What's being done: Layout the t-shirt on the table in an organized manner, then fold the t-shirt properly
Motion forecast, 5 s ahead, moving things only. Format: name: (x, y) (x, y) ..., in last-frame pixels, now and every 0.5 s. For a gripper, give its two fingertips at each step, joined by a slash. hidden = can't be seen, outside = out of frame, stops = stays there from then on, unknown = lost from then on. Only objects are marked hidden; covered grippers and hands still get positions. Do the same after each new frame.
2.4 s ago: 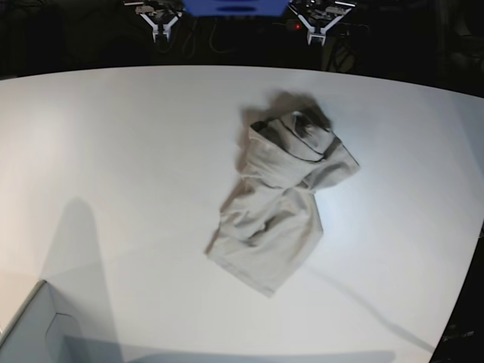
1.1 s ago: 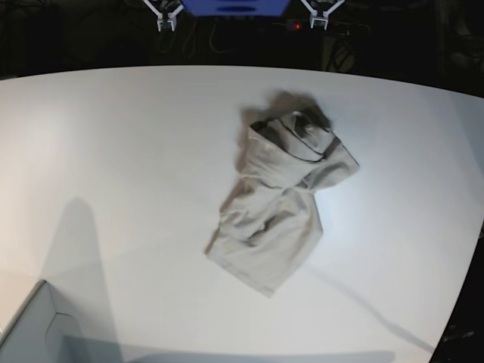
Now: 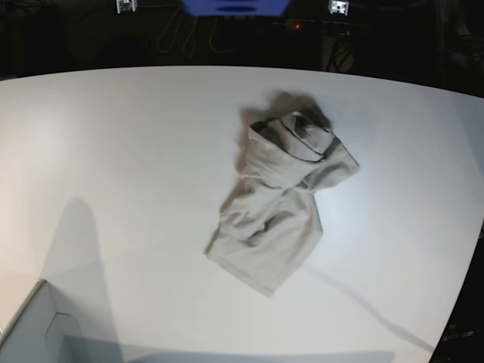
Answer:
grey t-shirt: (278, 200) (278, 200) (278, 200) (278, 200) (277, 200) (276, 200) (304, 197) (330, 192) (339, 188) (339, 188) (343, 181)
robot's left gripper: outside (343, 29)/(343, 29) (360, 102)/(326, 98) (408, 144)/(378, 157) (363, 152)/(335, 165) (329, 157)/(328, 158) (409, 187)/(409, 187) (461, 153)/(460, 154) (446, 141)/(446, 141) (442, 139)/(442, 139) (442, 134)/(442, 135)
robot's right gripper: outside (113, 31)/(111, 32) (115, 77)/(106, 79) (125, 76)/(104, 80) (102, 85)/(82, 90) (100, 105)/(79, 110) (164, 171)/(142, 179) (241, 222)/(212, 234) (270, 255)/(243, 267) (273, 227)/(245, 238) (309, 205)/(284, 223)

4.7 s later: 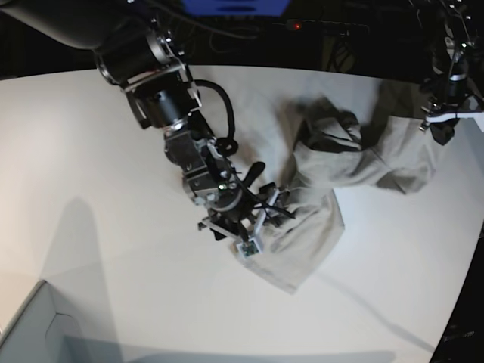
grey t-shirt: (339, 188) (345, 180) (345, 180) (320, 189) (244, 199) (247, 190) (250, 180) (250, 181) (250, 201) (250, 297) (237, 293)
robot's left gripper: (443, 138)/(442, 139) (441, 126)/(441, 126) (445, 125)/(445, 126) (365, 195)/(364, 196) (199, 181)/(198, 181) (331, 183)/(330, 183) (384, 196)/(383, 197) (377, 188)/(376, 188) (380, 206)/(379, 206) (388, 306)/(387, 306) (419, 361)/(418, 361)
robot's right gripper: (276, 223)/(248, 234) (316, 206)/(291, 225) (292, 211)/(291, 212) (215, 209)/(215, 209) (113, 217)/(112, 217) (111, 217)/(95, 216) (122, 181)/(99, 183) (156, 178)/(135, 182) (148, 183)/(146, 184) (98, 336)/(95, 336) (77, 321)/(74, 321)

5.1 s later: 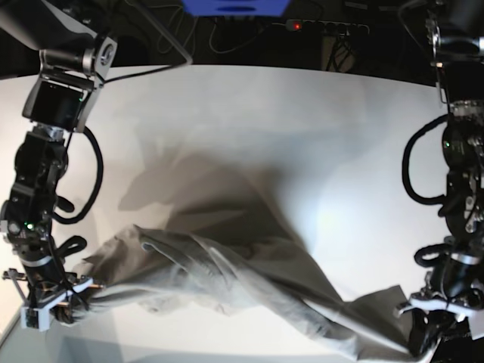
grey t-shirt: (234, 289) (239, 298) (243, 308) (269, 310) (300, 289) (285, 261) (261, 247) (237, 234) (222, 225) (225, 224) (243, 221)
robot's left gripper: (421, 352)/(420, 353) (445, 313)/(444, 314) (459, 340)/(459, 340) outside outside outside (179, 322)/(157, 316) (257, 282)/(222, 276) (333, 199)/(293, 210) (309, 198)/(288, 207) (352, 243)/(351, 244)
robot's right gripper: (68, 320)/(66, 319) (57, 333)/(55, 332) (57, 348)/(54, 348) (48, 356)/(45, 356) (150, 262)/(148, 263) (175, 186)/(172, 186) (134, 171)/(131, 171) (136, 171)/(134, 171) (136, 181)/(134, 181) (131, 176)/(129, 176) (130, 171)/(127, 171)

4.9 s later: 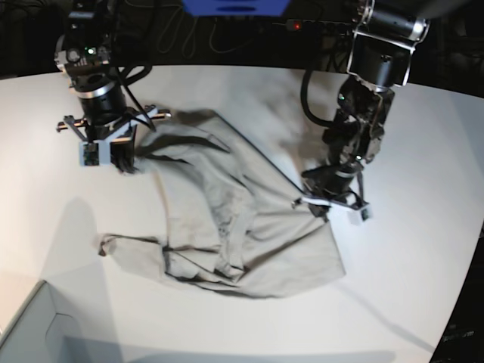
grey t-shirt: (227, 222) (281, 217) (296, 201) (296, 194) (295, 194) (295, 194) (295, 194) (296, 194) (294, 196) (274, 196) (233, 189)
robot's left gripper: (318, 213)/(317, 213) (408, 262)/(408, 263) (396, 182)/(396, 183) (380, 178)/(380, 178) (410, 156)/(392, 165) (458, 125)/(443, 137) (462, 110)/(447, 123) (464, 111)/(449, 124) (464, 123)/(449, 136) (461, 134)/(446, 148) (415, 172)/(399, 186)
robot's right gripper: (129, 169)/(126, 169) (172, 162)/(169, 162) (154, 146)/(149, 147) (191, 150)/(166, 159) (297, 123)/(277, 139) (314, 134)/(297, 149) (315, 132)/(298, 146) (306, 145)/(306, 146) (285, 173)/(284, 174) (118, 230)/(117, 230) (91, 204)/(77, 204)

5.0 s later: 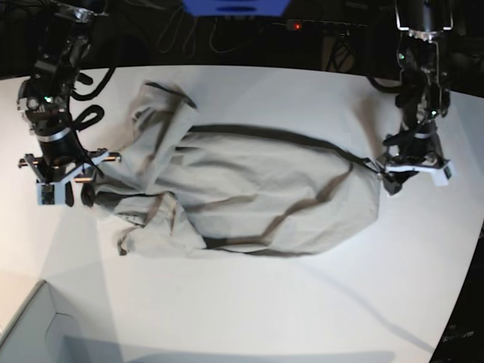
grey t-shirt: (231, 189) (224, 198) (218, 206) (214, 208) (213, 209) (213, 209) (215, 207) (232, 199) (242, 192) stops
robot's left gripper: (410, 174)/(394, 188) (367, 206)/(366, 207) (332, 331)/(330, 332) (290, 333)/(258, 339) (327, 218)/(312, 223) (307, 198)/(294, 205) (288, 197)/(286, 198) (325, 193)/(323, 193) (368, 159)/(342, 165) (358, 149)/(334, 158) (341, 160)/(340, 161)
robot's right gripper: (90, 203)/(74, 203) (87, 192)/(66, 192) (90, 180)/(69, 180) (93, 157)/(72, 158) (100, 157)/(79, 158) (99, 155)/(79, 155) (99, 150)/(78, 150) (155, 147)/(133, 154) (237, 108)/(209, 121) (234, 115)/(214, 124) (212, 126)/(211, 127)

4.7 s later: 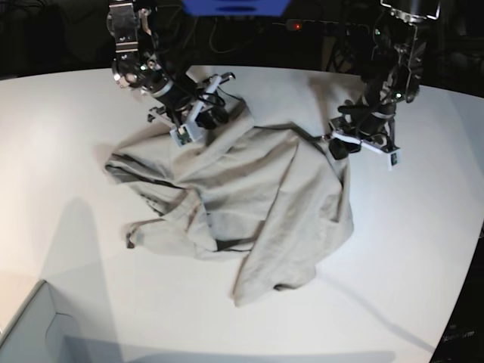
grey t-shirt: (242, 192) (245, 192) (255, 194) (260, 193) (262, 192) (263, 194) (265, 201) (251, 207) (252, 211) (220, 271) (205, 319)
robot's left gripper: (349, 150)/(337, 154) (367, 183)/(366, 184) (377, 181)/(376, 181) (382, 155)/(381, 155) (381, 142)/(380, 142) (386, 140)/(385, 141) (386, 161)/(385, 162) (389, 219)/(388, 220) (381, 168)/(379, 168) (369, 315)/(367, 315) outside
robot's right gripper: (225, 118)/(214, 122) (176, 152)/(175, 153) (217, 122)/(202, 129) (277, 127)/(253, 142) (282, 107)/(260, 120) (276, 108)/(275, 109) (162, 168)/(161, 168) (116, 169)/(115, 169) (116, 164)/(115, 164) (87, 306)/(86, 306) outside

